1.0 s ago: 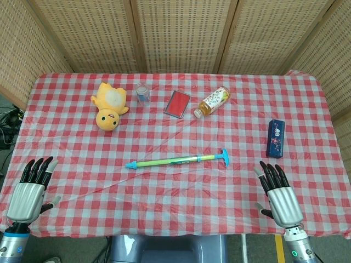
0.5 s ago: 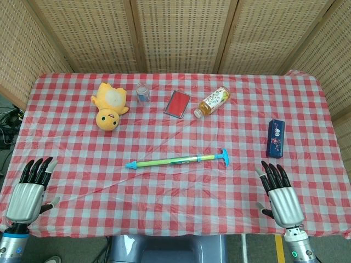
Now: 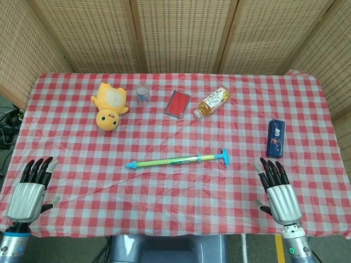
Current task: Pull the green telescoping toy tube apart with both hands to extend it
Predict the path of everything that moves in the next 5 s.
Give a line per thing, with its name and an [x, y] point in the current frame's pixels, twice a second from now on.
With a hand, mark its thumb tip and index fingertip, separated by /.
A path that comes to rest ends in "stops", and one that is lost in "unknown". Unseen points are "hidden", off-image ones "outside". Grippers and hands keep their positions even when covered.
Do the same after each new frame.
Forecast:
green telescoping toy tube with blue ends: [177, 161] [177, 161] [177, 161] [177, 161] [177, 161] [178, 161] [177, 155] [172, 150] stops
left robot hand: [59, 198]/[57, 161] [58, 195]/[55, 158] [58, 192]/[55, 155] [59, 191]/[56, 154] [59, 191]/[56, 154] [61, 189]/[59, 153] [72, 180]/[73, 144] [97, 163]/[104, 130] [120, 159]/[131, 127] [123, 158]/[133, 135] [125, 157]/[134, 139]
right robot hand: [255, 201]/[254, 164] [237, 178]/[234, 155] [219, 165]/[213, 146] [218, 163]/[215, 148] [218, 162]/[215, 151] [219, 163]/[217, 152] [220, 160]/[218, 149] [219, 156]/[217, 145] stops

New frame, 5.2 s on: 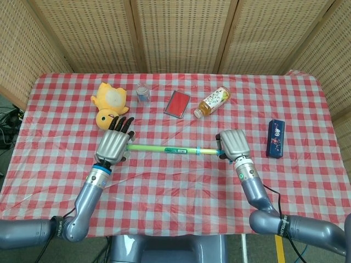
left robot hand: [126, 157]/[134, 139] [127, 156]/[134, 139] [128, 157]/[134, 140] [129, 158]/[135, 141] [127, 159]/[133, 142] [116, 160]/[121, 143] [104, 162]/[109, 145] [94, 163]/[99, 146] [94, 163]/[98, 147] [100, 163]/[103, 145] [100, 167]/[105, 135]
right robot hand: [220, 156]/[218, 145] [221, 156]/[219, 145] [221, 157]/[219, 146] [221, 157]/[219, 147] [222, 157]/[221, 146] [226, 155]/[225, 144] [234, 152]/[233, 141] [243, 148]/[242, 137] [248, 147]/[248, 136] [253, 149]/[252, 137] [252, 152]/[253, 120]

